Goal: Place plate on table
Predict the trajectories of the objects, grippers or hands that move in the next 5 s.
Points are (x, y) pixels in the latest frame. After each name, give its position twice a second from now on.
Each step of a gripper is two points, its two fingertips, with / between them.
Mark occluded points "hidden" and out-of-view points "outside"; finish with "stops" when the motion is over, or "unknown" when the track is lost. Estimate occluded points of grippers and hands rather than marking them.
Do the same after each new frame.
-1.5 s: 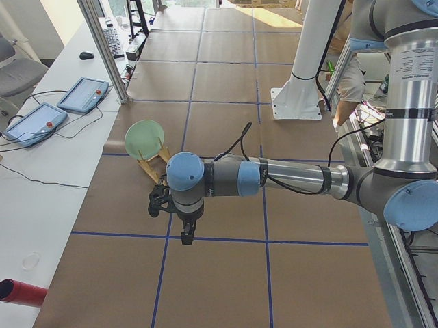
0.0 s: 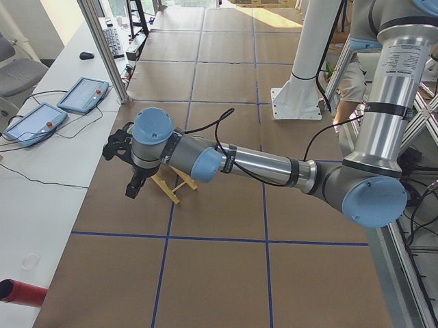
light green plate: hidden hidden (144, 139) (144, 139) (144, 136) (141, 118) (138, 100) (163, 106) (188, 112) (209, 119) (216, 127)
black robot gripper: (129, 197)/(133, 194) (124, 167)/(127, 163) (120, 139)/(122, 135) (125, 139)/(128, 136) (130, 137)/(132, 134) (128, 118)/(131, 115) (127, 98)/(129, 96) (153, 101)/(155, 99) (179, 103)/(181, 101) (200, 107)/(202, 105) (209, 113)/(210, 110)

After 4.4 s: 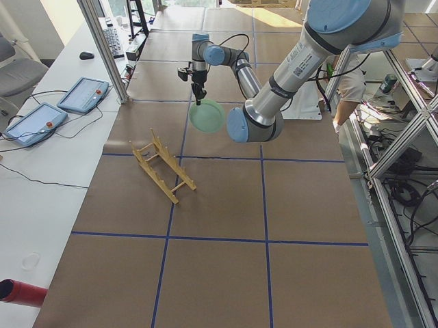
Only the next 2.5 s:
light green plate: (207, 116) (214, 125) (218, 131) stops
black robot gripper: (198, 105)/(200, 103) (207, 111)/(208, 109) (205, 112)/(206, 109) (185, 105)/(186, 102) (172, 143)/(175, 141) (175, 207)/(180, 204)

